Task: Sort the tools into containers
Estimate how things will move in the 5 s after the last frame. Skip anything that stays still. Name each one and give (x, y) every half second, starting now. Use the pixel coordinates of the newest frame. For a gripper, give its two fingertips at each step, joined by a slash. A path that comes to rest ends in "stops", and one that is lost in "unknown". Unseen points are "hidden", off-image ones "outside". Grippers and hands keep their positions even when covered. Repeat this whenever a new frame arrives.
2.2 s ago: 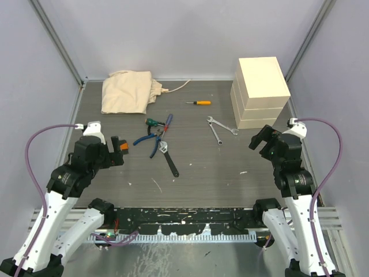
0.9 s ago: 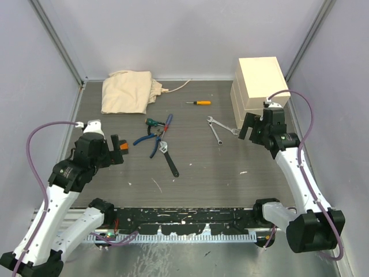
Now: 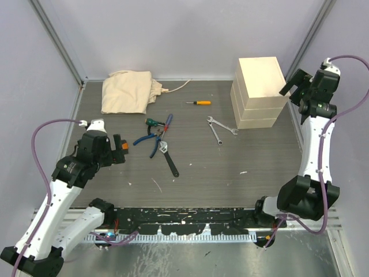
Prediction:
wooden drawer cabinet: (259, 92) (259, 92) (249, 94) (238, 95) (227, 96) (226, 97) stops
small pink drawer: hidden hidden hidden hidden hidden hidden (241, 106) (241, 106) (239, 106) (226, 105) (213, 105)
silver open-end wrench: (223, 125) (223, 125) (218, 128) (214, 131) (210, 134) (210, 134) (210, 134) (210, 134) (210, 134) (208, 136) (207, 138)
silver ring wrench: (215, 133) (215, 133) (214, 135) (212, 137) (210, 139) (210, 139) (210, 139) (210, 139) (210, 139) (209, 141) (207, 143)
robot's left gripper: (99, 157)/(122, 153) (99, 157)/(123, 154) (99, 157)/(123, 154) (100, 157)/(123, 154) (100, 157)/(123, 154) (101, 156)/(124, 153) (105, 147)/(128, 143) (136, 131)/(157, 128) (174, 106)/(194, 105) (183, 100)/(203, 99) (180, 96)/(200, 97)
robot's right gripper: (284, 89)/(303, 100) (280, 79)/(296, 90) (272, 84)/(286, 95) (257, 94)/(271, 104) (228, 100)/(243, 108) (235, 100)/(253, 108) (259, 71)/(275, 81) (247, 60)/(258, 68) (239, 65)/(248, 72) (241, 71)/(250, 78) (242, 85)/(252, 92)

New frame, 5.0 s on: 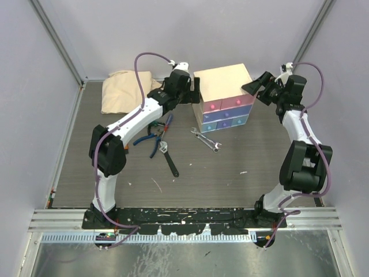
wooden drawer cabinet: (224, 98) (236, 101) (251, 104) (251, 104) (250, 104) (249, 105) (248, 107) (248, 109) stops
small pink drawer: (212, 105) (223, 108) (246, 115) (246, 115) (247, 115) (244, 116) (236, 115) (229, 114) stops
robot's left gripper: (180, 96)/(200, 97) (185, 97)/(204, 100) (214, 108)/(232, 114) (192, 106)/(211, 110) (193, 100)/(212, 103) (203, 97)/(222, 98) (201, 95)/(220, 96) (204, 95)/(222, 97) (182, 99)/(201, 99) (201, 113)/(220, 119) (207, 110)/(226, 115)
robot's right gripper: (242, 87)/(252, 94) (245, 101)/(257, 108) (245, 115)/(260, 123) (260, 84)/(279, 91) (275, 74)/(292, 82) (272, 77)/(283, 87) (268, 87)/(279, 97) (262, 96)/(274, 106) (274, 88)/(289, 100) (279, 71)/(291, 83) (269, 69)/(282, 79)

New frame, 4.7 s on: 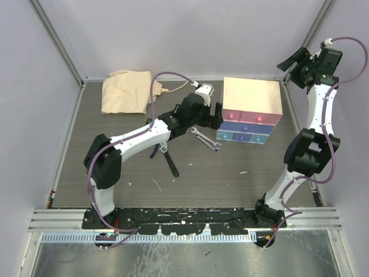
small pink drawer: (231, 115) (231, 115) (230, 110) (221, 106) stops
robot's left gripper: (204, 114)/(223, 120) (208, 108)/(227, 114) (207, 102)/(226, 108) (199, 97)/(218, 103) (172, 107)/(193, 113) (137, 138)/(159, 142) (123, 153)/(145, 156) (129, 154)/(151, 157) (131, 142)/(153, 145) (165, 104)/(183, 109) (183, 92)/(198, 97)
robot's right gripper: (278, 66)/(289, 77) (266, 76)/(278, 84) (272, 83)/(285, 90) (269, 90)/(284, 98) (279, 88)/(298, 99) (266, 104)/(284, 114) (243, 118)/(262, 122) (259, 107)/(279, 116) (245, 93)/(264, 98) (244, 111)/(264, 114) (243, 129)/(262, 131)

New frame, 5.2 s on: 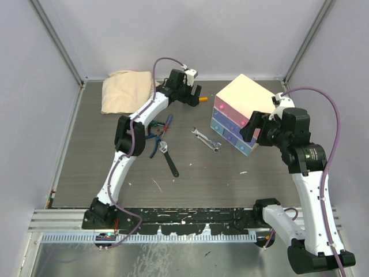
orange screwdriver: (197, 100) (197, 100) (197, 100) (197, 101) (195, 103) (181, 111) (174, 139) hidden hidden hidden (175, 154)
robot's left gripper: (185, 97)/(199, 103) (186, 99)/(200, 105) (189, 101)/(199, 106) (192, 103)/(197, 107) (192, 106)/(193, 107) (179, 116)/(180, 116) (170, 142)/(170, 142) (172, 159)/(174, 160) (171, 159)/(179, 160) (164, 152)/(177, 153) (157, 154)/(171, 156)
robot's right gripper: (242, 131)/(261, 133) (240, 133)/(258, 135) (238, 134)/(257, 136) (237, 135)/(255, 137) (237, 136)/(255, 138) (237, 133)/(255, 134) (238, 128)/(256, 132) (240, 130)/(258, 135) (250, 118)/(270, 126) (278, 98)/(295, 111) (269, 93)/(283, 105)

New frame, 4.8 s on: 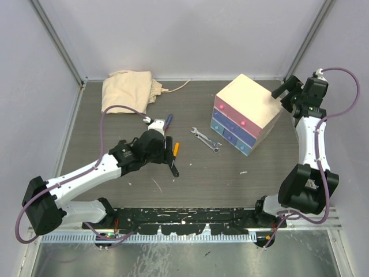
wooden drawer cabinet: (247, 114) (235, 111) (220, 110) (210, 110) stops
small pink drawer: (221, 106) (211, 106) (196, 106) (186, 107) (186, 107) (186, 107) (187, 107) (187, 106) (187, 106) (183, 110) (180, 114)
silver open-end wrench: (206, 138) (206, 138) (204, 142) stops
robot's left gripper: (159, 153)/(173, 155) (156, 153)/(170, 155) (149, 151)/(165, 154) (152, 142)/(170, 143) (165, 127)/(179, 127) (176, 115)/(185, 114) (184, 109)/(190, 108) (187, 109)/(191, 108) (187, 109)/(190, 109) (181, 118)/(184, 118) (173, 127)/(176, 128)
robot's right gripper: (273, 93)/(288, 106) (253, 87)/(268, 96) (232, 86)/(246, 89) (237, 87)/(252, 95) (242, 92)/(257, 101) (224, 102)/(238, 107) (213, 98)/(224, 100) stops

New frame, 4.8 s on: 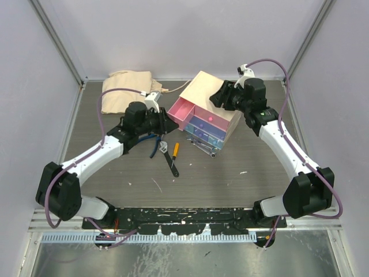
robot's left gripper: (175, 125)/(178, 125) (167, 129)/(175, 131) (156, 132)/(167, 135) (138, 142)/(152, 142) (129, 146)/(144, 144) (116, 145)/(132, 141) (113, 153)/(129, 147) (114, 153)/(129, 148) (116, 149)/(129, 144) (116, 150)/(128, 146) (118, 150)/(127, 147)
robot's right gripper: (212, 98)/(222, 100) (212, 98)/(222, 100) (216, 100)/(229, 103) (231, 112)/(248, 115) (237, 130)/(254, 134) (229, 141)/(245, 143) (224, 146)/(239, 147) (224, 149)/(239, 150) (224, 150)/(239, 151) (224, 152)/(238, 154) (224, 152)/(237, 154)

